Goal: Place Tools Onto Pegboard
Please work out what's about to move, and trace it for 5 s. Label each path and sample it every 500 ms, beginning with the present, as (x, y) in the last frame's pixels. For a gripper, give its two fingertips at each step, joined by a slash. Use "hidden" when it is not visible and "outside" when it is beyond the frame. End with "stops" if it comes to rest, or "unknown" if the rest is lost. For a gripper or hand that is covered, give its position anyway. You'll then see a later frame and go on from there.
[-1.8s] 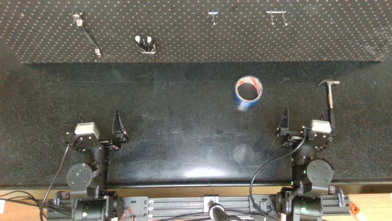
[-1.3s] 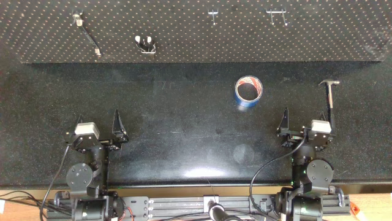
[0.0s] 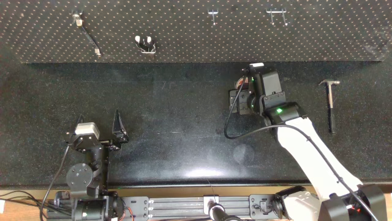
blue tape roll: (249, 91) (249, 91) hidden hidden hidden hidden hidden (238, 38) (232, 30) (226, 24) (223, 25)
robot's right gripper: (232, 91)/(260, 90) (229, 91)/(256, 90) (229, 87)/(248, 85) (234, 91)/(244, 90) (237, 91)/(240, 91) (238, 91)/(239, 91) (237, 79)/(238, 79) (235, 46)/(236, 46) (220, 31)/(222, 30) (210, 32)/(211, 31) (206, 34)/(207, 33)

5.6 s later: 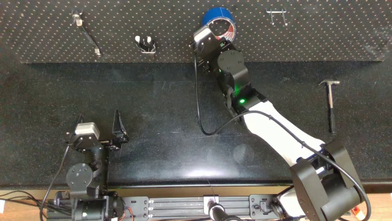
robot's right gripper: (210, 30)/(211, 29) (196, 41)/(225, 22) (236, 61)/(273, 42) (318, 52)/(363, 51) (357, 63)/outside (374, 69)/outside (352, 105)/(390, 111) (345, 125)/(379, 128) (335, 123)/(368, 120) (324, 118)/(354, 121) (322, 121)/(352, 122)

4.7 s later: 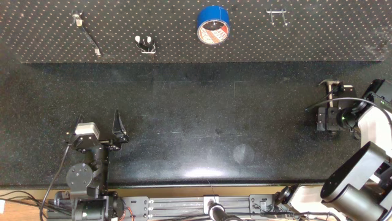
robot's right gripper: (322, 120)/(352, 123) (322, 122)/(351, 121) (322, 121)/(351, 121) (323, 121)/(353, 123) (323, 121)/(353, 123) (323, 122)/(352, 123) (325, 122)/(349, 123) (327, 123)/(346, 123) (329, 123)/(344, 123) (332, 123)/(341, 123) (333, 123)/(340, 123)

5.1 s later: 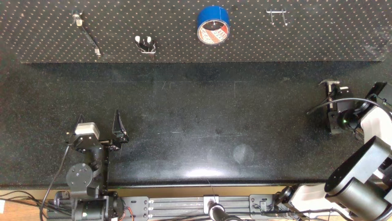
black-handled claw hammer: (331, 105) (330, 105) (328, 105) (327, 105) (327, 104) (325, 105) (323, 107) (322, 97) (302, 86) (301, 71) (294, 54)
robot's right gripper: (333, 123)/(340, 123) (334, 123)/(339, 123) (334, 123)/(339, 123) (334, 123)/(339, 123) (334, 123)/(339, 123) (336, 123)/(338, 123) (335, 123)/(337, 123) (332, 114)/(333, 114) (310, 103)/(311, 103) (311, 88)/(313, 87) (301, 67)/(302, 67)

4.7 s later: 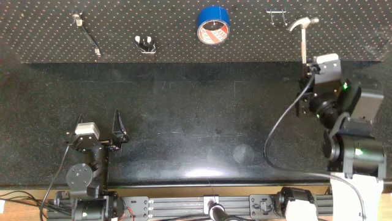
black-handled claw hammer: (304, 64) (288, 47) (284, 42) (282, 39) (279, 38) (277, 36) (275, 33) (273, 29) stops
robot's right gripper: (309, 80)/(310, 80) (295, 62)/(296, 62) (292, 55)/(293, 55) (288, 54)/(289, 54) (282, 54)/(283, 54) (280, 55)/(281, 55) (265, 56)/(295, 56) (278, 49)/(314, 47) (296, 61)/(339, 62) (285, 100)/(316, 102) (279, 110)/(308, 113)

